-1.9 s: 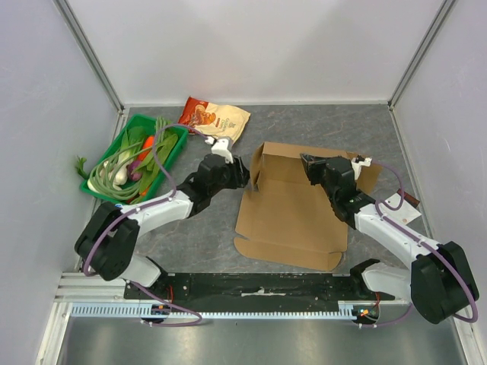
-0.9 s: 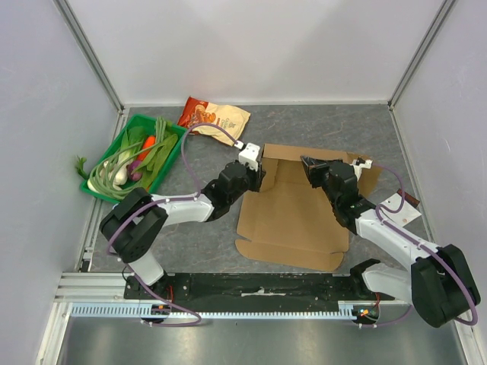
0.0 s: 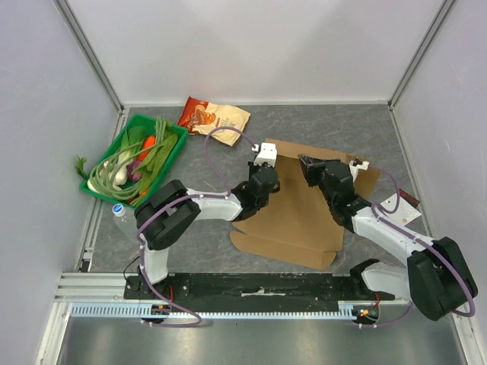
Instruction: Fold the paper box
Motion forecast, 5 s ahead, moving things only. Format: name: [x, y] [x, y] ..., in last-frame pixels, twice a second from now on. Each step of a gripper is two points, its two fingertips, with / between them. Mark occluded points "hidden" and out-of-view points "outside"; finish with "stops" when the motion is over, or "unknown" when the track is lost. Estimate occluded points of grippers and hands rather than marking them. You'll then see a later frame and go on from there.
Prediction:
robot's left gripper: [262, 160]/[262, 160] [257, 168]/[269, 170] [250, 170]/[259, 172] [258, 166]/[261, 167] [260, 162]/[260, 162] [246, 170]/[263, 175] [226, 168]/[244, 169] [246, 168]/[259, 170] [247, 171]/[257, 173] [252, 166]/[258, 167] [253, 165]/[254, 165]
robot's right gripper: [300, 157]/[300, 157] [297, 158]/[297, 158] [297, 158]/[297, 158] [297, 158]/[297, 158] [298, 156]/[298, 156] [295, 157]/[296, 164] [292, 161]/[305, 175] [319, 166]/[343, 171] [330, 160]/[354, 166] [328, 152]/[344, 157] [328, 157]/[332, 160]

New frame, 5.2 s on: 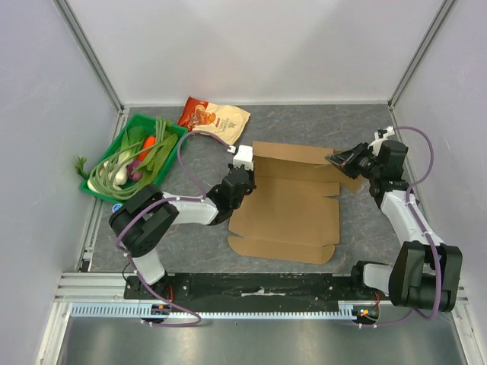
robot's left gripper: [250, 166]/[253, 166] [234, 174]/[249, 176] [243, 166]/[258, 169] [248, 166]/[248, 166] [243, 168]/[243, 168] [242, 169]/[242, 169] [236, 170]/[236, 170] stops
robot's right gripper: [328, 158]/[328, 158] [327, 158]/[328, 158] [341, 157]/[359, 168] [331, 196]/[335, 197] [341, 193]/[341, 193] [340, 190]/[340, 190] [346, 191]/[346, 191] [332, 193]/[332, 193] [332, 178]/[332, 178] [332, 184]/[332, 184] [325, 179]/[325, 179]

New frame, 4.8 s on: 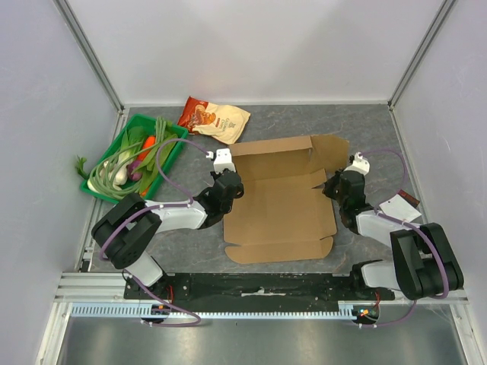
brown cardboard box: [282, 196] [281, 197] [279, 199] [275, 202] [274, 203] [268, 207] [267, 209] [265, 210] stops
robot's left gripper: [234, 172]/[234, 172] [234, 173]/[234, 173] [234, 173]/[234, 173] [232, 174]/[232, 174] [228, 176]/[228, 176] stops
robot's right gripper: [327, 181]/[327, 181] [316, 178]/[316, 178] [309, 181]/[309, 181] [305, 186]/[305, 186] [306, 176]/[317, 178] [319, 133]/[343, 126] [315, 158]/[324, 151] [316, 161]/[316, 161] [313, 162]/[313, 162] [311, 165]/[311, 165] [313, 167]/[320, 169]

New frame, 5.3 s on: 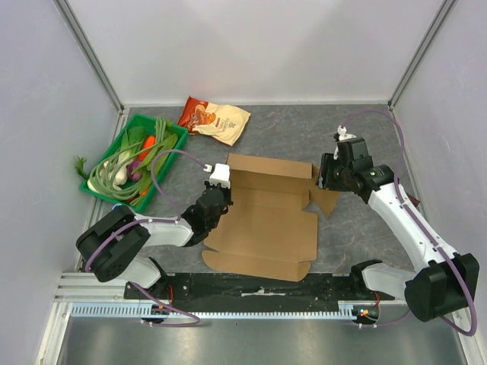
brown cardboard box: [266, 214] [264, 216] [265, 209] [265, 209] [265, 209] [266, 207] [266, 206] [261, 204] stops
robot's left gripper: [228, 180]/[228, 180] [230, 180]/[230, 180] [218, 181]/[235, 184] [264, 218]/[264, 218] [306, 231]/[306, 231] [308, 232]/[308, 232] [308, 232]/[308, 232] [291, 227]/[296, 232] [222, 169]/[237, 168] [218, 168]/[230, 169] [227, 159]/[227, 159]
robot's right gripper: [318, 183]/[331, 184] [325, 198]/[325, 198] [324, 197]/[326, 197] [322, 198]/[328, 198] [325, 205]/[325, 205] [321, 203]/[321, 203] [316, 203]/[317, 204] [314, 199]/[316, 199] [313, 199]/[315, 199] [312, 198]/[314, 198] [312, 196]/[312, 196]

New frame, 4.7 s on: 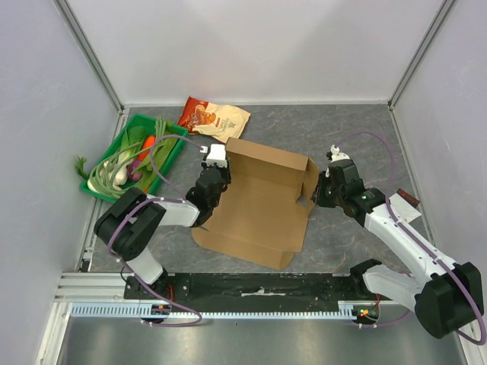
brown cardboard box: [259, 202] [260, 203] [263, 206] [266, 208] stops
robot's left gripper: [220, 160]/[227, 160] [228, 165]/[228, 165] [230, 175]/[230, 175] [228, 177]/[228, 177] stops
robot's right gripper: [312, 197]/[313, 197] [308, 194]/[308, 194] [297, 191]/[304, 192] [292, 185]/[314, 175] [346, 171]/[372, 175] [318, 185]/[341, 180] [301, 190]/[321, 182] [299, 181]/[313, 176] [298, 174]/[305, 172] [301, 174]/[305, 173] [303, 171]/[303, 171]

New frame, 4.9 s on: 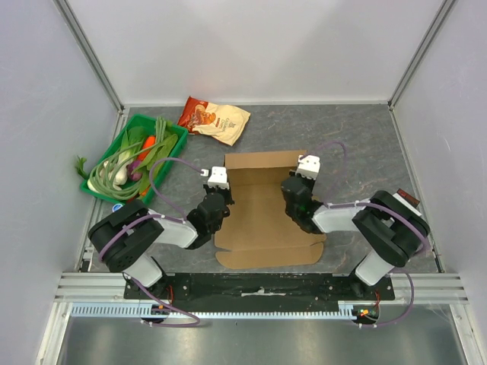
brown cardboard box: [269, 208] [269, 211] [268, 214] [268, 216] [267, 216] [266, 215] [262, 212] [258, 208] [258, 202] [259, 195] [259, 190]
robot's left gripper: [228, 179]/[228, 179] [229, 179]/[229, 179] [230, 180]/[232, 180] [219, 184]/[234, 184] [206, 196]/[216, 195] [235, 220]/[242, 224] [273, 250]/[278, 270] [271, 250]/[273, 267] [272, 241]/[272, 241] [283, 235]/[283, 235] [282, 182]/[282, 182]
robot's right gripper: [304, 171]/[304, 171] [306, 177]/[315, 180] [296, 187]/[320, 186] [303, 209]/[327, 211] [303, 246]/[325, 248] [308, 265]/[312, 266] [300, 258]/[300, 258] [297, 254]/[297, 254] [290, 235]/[307, 239] [344, 151]/[376, 156] [350, 154]/[383, 156]

